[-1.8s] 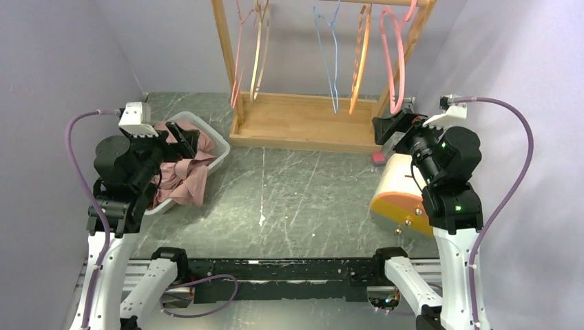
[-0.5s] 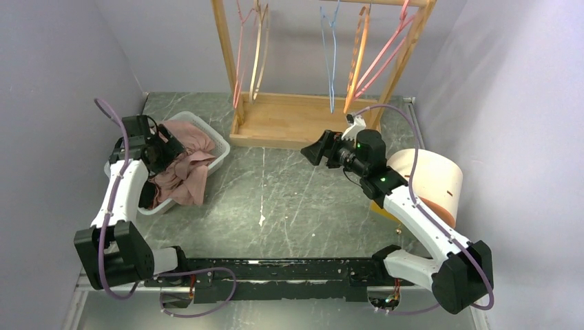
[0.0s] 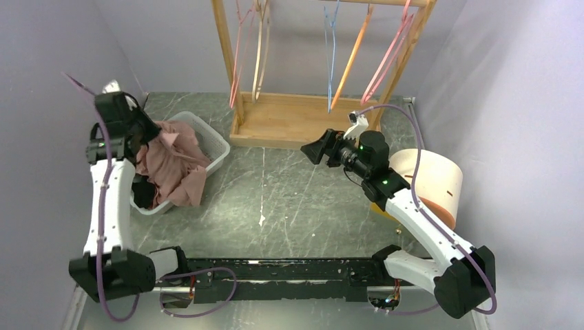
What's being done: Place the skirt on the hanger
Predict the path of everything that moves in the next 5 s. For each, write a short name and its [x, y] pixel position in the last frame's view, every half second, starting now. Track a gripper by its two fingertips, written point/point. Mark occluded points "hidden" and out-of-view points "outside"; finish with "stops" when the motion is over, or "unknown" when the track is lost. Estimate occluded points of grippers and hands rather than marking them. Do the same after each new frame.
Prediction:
pink ruffled skirt: [172, 164] [171, 131] [212, 151] [237, 175] [235, 193] [235, 193] [237, 192] [265, 177] [273, 202] [277, 202] [276, 193]
robot's left gripper: [157, 128]/[158, 128] [151, 71]/[152, 71] [197, 94]/[197, 94] [216, 120]/[216, 120] [220, 144]/[221, 144] [219, 146]/[220, 146] [217, 145]/[217, 145] [222, 144]/[223, 144] [224, 188]/[231, 181] [233, 191]/[245, 187] [241, 198]/[247, 197]
robot's right gripper: [302, 147]/[319, 147] [298, 145]/[313, 141] [293, 156]/[304, 146] [288, 158]/[300, 151] [277, 181]/[291, 182] [255, 189]/[267, 194] [275, 184]/[275, 184] [322, 140]/[322, 140] [308, 181]/[308, 181] [308, 173]/[308, 173] [307, 176]/[307, 176]

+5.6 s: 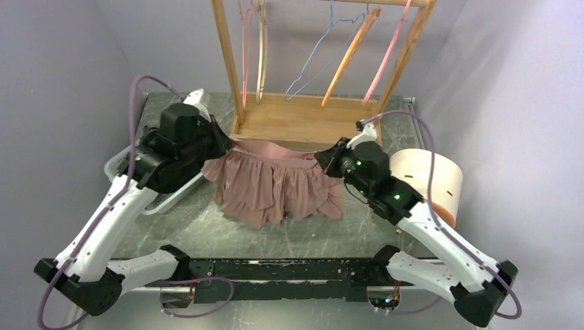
pink ruffled skirt: [274, 181] [277, 194] [278, 207] stops
blue wire hanger: [324, 50] [324, 50] [324, 50] [324, 50] [324, 50] [324, 50] [323, 50] [320, 49] [315, 61] [309, 127] [297, 171]
robot's left gripper: [233, 144]/[234, 143] [231, 164]/[231, 164] [233, 193]/[240, 190] [229, 175]/[238, 173] [212, 155]/[234, 155] [211, 150]/[234, 152] [214, 151]/[236, 152] [213, 153]/[235, 154] [211, 151]/[233, 153] [218, 139]/[240, 157] [243, 153]/[253, 182]
robot's right gripper: [316, 154]/[316, 154] [322, 166]/[322, 166] [318, 189]/[322, 189] [313, 165]/[328, 162] [309, 75]/[329, 77] [309, 44]/[330, 54] [314, 41]/[320, 43] [315, 36]/[316, 36] [311, 64]/[311, 64] [316, 146]/[317, 145] [306, 189]/[307, 188]

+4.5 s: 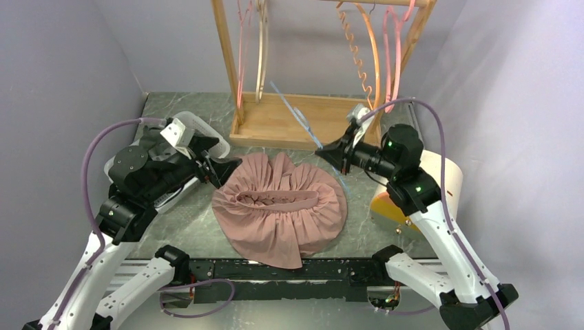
blue wire hanger: [308, 132] [296, 174] [287, 192] [279, 194] [281, 194] [295, 194] [309, 198] [309, 200] [303, 199] [297, 198] [292, 198]
robot's left gripper: [219, 139]/[240, 157] [245, 154]/[254, 183] [259, 179]/[259, 198] [260, 188]/[260, 189] [259, 187]/[259, 188] [237, 158]/[249, 173] [229, 195]/[242, 194] [235, 201]/[237, 201] [242, 193]/[242, 193] [256, 189]/[256, 189] [264, 188]/[266, 188]
robot's right gripper: [316, 150]/[316, 149] [305, 189]/[306, 188] [292, 194]/[292, 193] [287, 204]/[285, 187] [267, 186]/[267, 184] [285, 174]/[285, 174] [303, 184]/[303, 184] [299, 192]/[299, 192] [290, 192]/[290, 191] [277, 184]/[277, 184] [270, 189]/[270, 189]

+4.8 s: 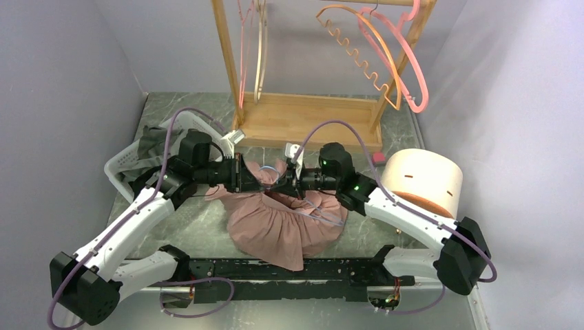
pink ruffled skirt: [282, 213] [274, 212] [271, 212] [268, 214] [265, 216] [264, 217] [258, 214] [250, 209] [249, 208] [248, 207] [250, 202]
blue wire hanger: [293, 198] [291, 199] [290, 199] [287, 198] [282, 199] [276, 193] [271, 182] [266, 168] [264, 166] [262, 166] [259, 165]
robot's left gripper: [264, 188]/[264, 188] [259, 175]/[263, 178] [244, 168]/[250, 186] [253, 184]/[254, 188] [261, 187]/[261, 192] [263, 191]/[262, 193] [248, 172]/[248, 173] [244, 165]/[245, 167] [243, 165]/[244, 167] [239, 164]/[240, 165] [232, 175]/[233, 176]
robot's right gripper: [270, 188]/[270, 188] [273, 187]/[273, 187] [274, 183]/[274, 183] [273, 184]/[273, 184] [266, 186]/[266, 185] [265, 188]/[265, 183] [288, 181]/[297, 162] [302, 180]/[309, 178] [285, 186]/[295, 189] [295, 189]/[295, 189] [319, 155]/[319, 155]

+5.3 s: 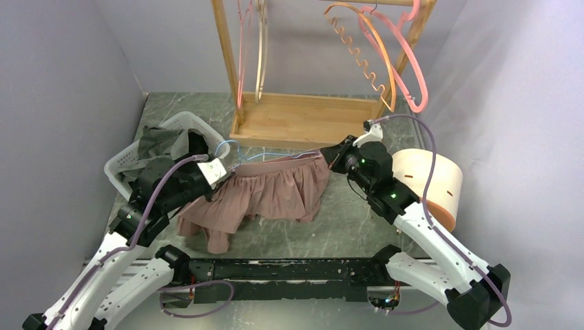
pink ruffled skirt: [254, 196] [255, 193] [255, 191] [267, 193] [276, 205] [271, 208] [272, 207] [282, 204] [302, 198] [320, 166] [324, 120]
blue wire hanger: [257, 164] [259, 160] [265, 158] [270, 166] [275, 177] [275, 179] [277, 180] [283, 176] [297, 161] [318, 121] [326, 65]
robot's left gripper: [232, 170]/[233, 171] [239, 165]/[240, 166] [248, 162]/[248, 163] [260, 155]/[260, 156] [262, 175]/[263, 176] [262, 177]/[263, 178] [259, 178]/[260, 180] [249, 173]/[250, 176] [231, 149]/[245, 169] [219, 140]/[237, 153] [228, 146]/[245, 154]
robot's right gripper: [324, 148]/[324, 148] [312, 151]/[312, 151] [298, 152]/[298, 152] [294, 153]/[294, 152] [290, 161]/[293, 153] [281, 172]/[282, 155] [278, 176]/[278, 174] [292, 170]/[292, 170] [302, 161]/[302, 161] [328, 126]/[328, 125] [319, 59]/[319, 59]

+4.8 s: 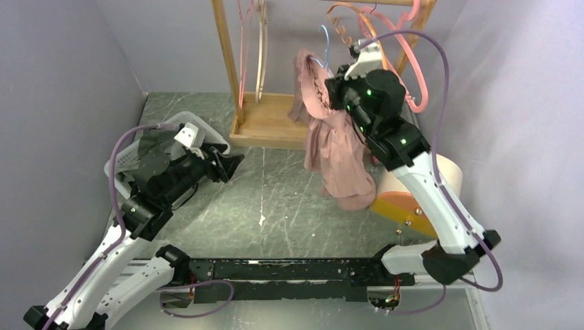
pink ruffled skirt: [334, 133] [304, 91] [349, 93] [349, 91] [347, 89] [345, 88] [333, 84] stops
blue wire hanger: [328, 76] [320, 42] [345, 41] [352, 41] [352, 40] stops
gray garment: [152, 153] [152, 153] [152, 153] [153, 153] [156, 153] [159, 152] [157, 140] [152, 117] [139, 95] [195, 145] [237, 181]
robot's left gripper: [226, 145]/[242, 154] [225, 146]/[247, 157] [221, 147]/[245, 157] [208, 139]/[236, 141] [165, 154]/[188, 141] [172, 143]/[192, 133] [163, 115]/[164, 114] [111, 55]/[112, 55] [99, 22]/[101, 22] [155, 68]/[156, 68] [219, 117]/[219, 118]
robot's right gripper: [327, 80]/[327, 80] [321, 35]/[321, 35] [344, 37]/[344, 37] [345, 31]/[361, 31] [332, 88]/[346, 81] [319, 134]/[327, 124] [325, 129]/[333, 119] [324, 129]/[334, 121] [326, 126]/[335, 120] [327, 126]/[338, 122] [322, 130]/[335, 125]

